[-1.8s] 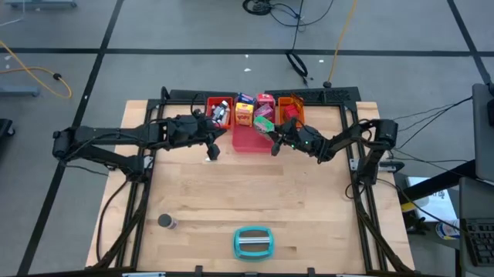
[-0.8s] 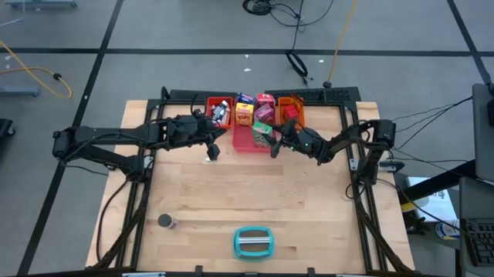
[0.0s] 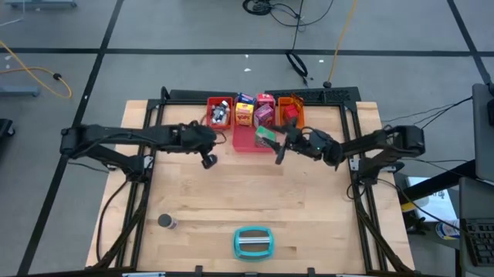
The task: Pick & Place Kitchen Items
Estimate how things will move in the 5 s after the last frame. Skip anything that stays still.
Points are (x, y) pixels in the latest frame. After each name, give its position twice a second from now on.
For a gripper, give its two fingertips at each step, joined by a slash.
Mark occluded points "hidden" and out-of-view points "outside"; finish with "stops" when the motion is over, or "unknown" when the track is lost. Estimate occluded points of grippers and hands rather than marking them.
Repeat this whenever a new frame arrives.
robot's left gripper: (214, 143)/(215, 144) (208, 151)/(211, 158) (209, 157)/(212, 165) (212, 161)/(212, 162) (212, 149)/(213, 150) (210, 123)/(211, 124) (213, 112)/(214, 112) (215, 115)/(217, 116) (213, 114)/(218, 118) (206, 132)/(210, 138) (196, 168)/(198, 175)

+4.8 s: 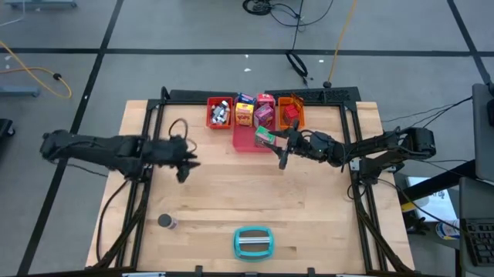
robot's left gripper: (198, 156)/(200, 162) (194, 193)/(193, 201) (184, 210)/(184, 218) (179, 214)/(178, 223) (179, 214)/(179, 221) (181, 211)/(181, 220) (177, 216)/(177, 226) (173, 216)/(173, 226) (170, 219)/(170, 229) stops

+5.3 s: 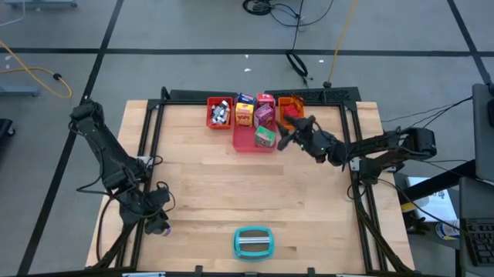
robot's left gripper: (169, 219)/(170, 227) (165, 225)/(164, 234) (163, 213)/(159, 225) (158, 218)/(151, 229) (158, 215)/(151, 226) (154, 218)/(147, 229) (156, 219)/(150, 230) (156, 221)/(149, 232) (156, 223)/(146, 237) (159, 219)/(147, 239) (160, 216)/(150, 235)

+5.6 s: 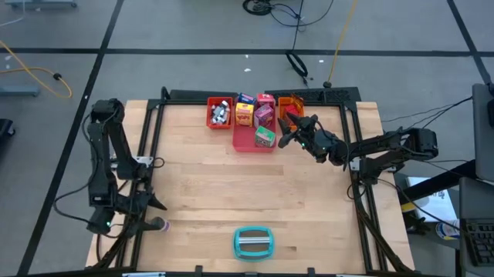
purple spice bottle with black cap: (159, 225) (159, 224) (160, 224) (160, 223) (162, 219) (174, 213) (193, 196) (214, 174) (236, 151) (239, 162) (237, 174)
robot's left gripper: (167, 207)/(162, 226) (168, 211)/(161, 230) (167, 214)/(159, 233) (170, 211)/(165, 230) (173, 211)/(171, 227) (180, 208)/(180, 218) (205, 198)/(205, 208) (225, 172)/(226, 182) (240, 142)/(242, 151) (263, 130)/(265, 141) (256, 133)/(257, 136)
robot's right gripper: (278, 118)/(286, 113) (278, 118)/(286, 113) (278, 118)/(286, 113) (278, 118)/(286, 113) (278, 118)/(286, 113) (278, 118)/(286, 113) (278, 118)/(286, 113) (278, 118)/(286, 113) (279, 116)/(286, 113) (268, 136)/(270, 128) (265, 157)/(265, 148)

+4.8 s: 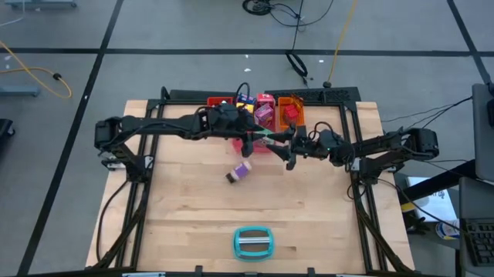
purple spice bottle with black cap: (239, 172) (235, 177) (235, 177) (235, 177) (235, 176) (236, 176) (231, 175) (230, 179) (236, 179) (247, 171) (262, 155)
robot's left gripper: (263, 129)/(265, 135) (242, 140)/(243, 142) (235, 136)/(235, 138) (228, 128)/(229, 131) (223, 127)/(223, 130) stops
robot's right gripper: (267, 144)/(267, 135) (265, 165)/(265, 156) (255, 175)/(254, 164) (241, 182)/(239, 171) (237, 180)/(235, 170) (238, 178)/(236, 168) (240, 179)/(238, 170) (249, 185)/(247, 178) (249, 183)/(248, 178) (247, 172)/(246, 168) (263, 155)/(264, 150)

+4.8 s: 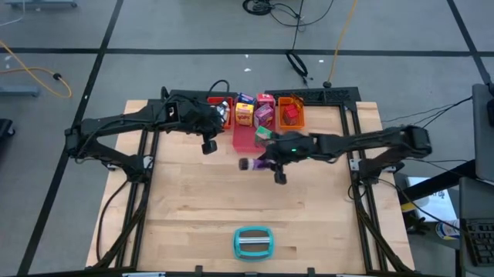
purple spice bottle with black cap: (254, 165) (278, 135) (287, 123) (293, 115) (293, 113) stops
robot's right gripper: (257, 166)/(256, 161) (280, 137)/(282, 132) (293, 125)/(297, 122) (293, 121)/(297, 118) (294, 119)/(298, 117) (296, 114)/(300, 113) (293, 113)/(297, 111) (288, 113)/(296, 109) (288, 112)/(298, 108) (291, 104)/(301, 100) (290, 106)/(300, 102)

